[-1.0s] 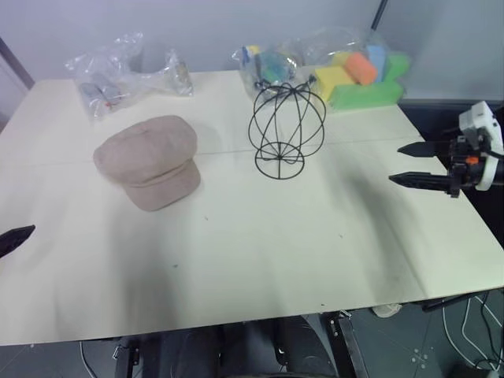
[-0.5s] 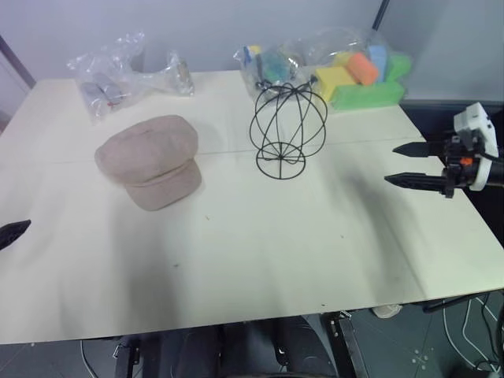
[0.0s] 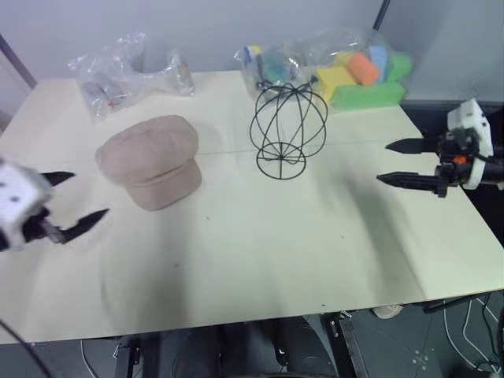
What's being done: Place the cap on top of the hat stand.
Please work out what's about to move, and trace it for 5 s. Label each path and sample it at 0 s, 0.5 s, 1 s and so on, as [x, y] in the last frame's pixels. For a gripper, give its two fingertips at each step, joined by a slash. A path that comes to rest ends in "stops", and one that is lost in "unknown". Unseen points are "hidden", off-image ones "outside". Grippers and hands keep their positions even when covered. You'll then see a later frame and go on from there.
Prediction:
beige cap: [150, 161] [157, 157] [157, 154] [156, 150] [195, 102] [315, 99] [297, 131] [295, 131] [293, 131] [289, 128] [289, 128]
left gripper: [109, 209]/[76, 174] [175, 168]/[154, 176] [179, 169]/[166, 175] [176, 165]/[169, 170] [205, 115]/[199, 121] [304, 125]/[300, 132] [288, 157]/[282, 160] [245, 164]/[235, 151] [203, 171]/[189, 143] [191, 171]/[176, 139] [187, 169]/[172, 138]
right gripper: [376, 177]/[385, 147] [338, 230]/[341, 186] [331, 219]/[338, 175] [328, 209]/[338, 166] [348, 191]/[363, 148] [369, 183]/[390, 141] [354, 189]/[374, 153] [318, 176]/[330, 160] [282, 163]/[286, 167] [292, 169]/[296, 166] [320, 185]/[328, 164]

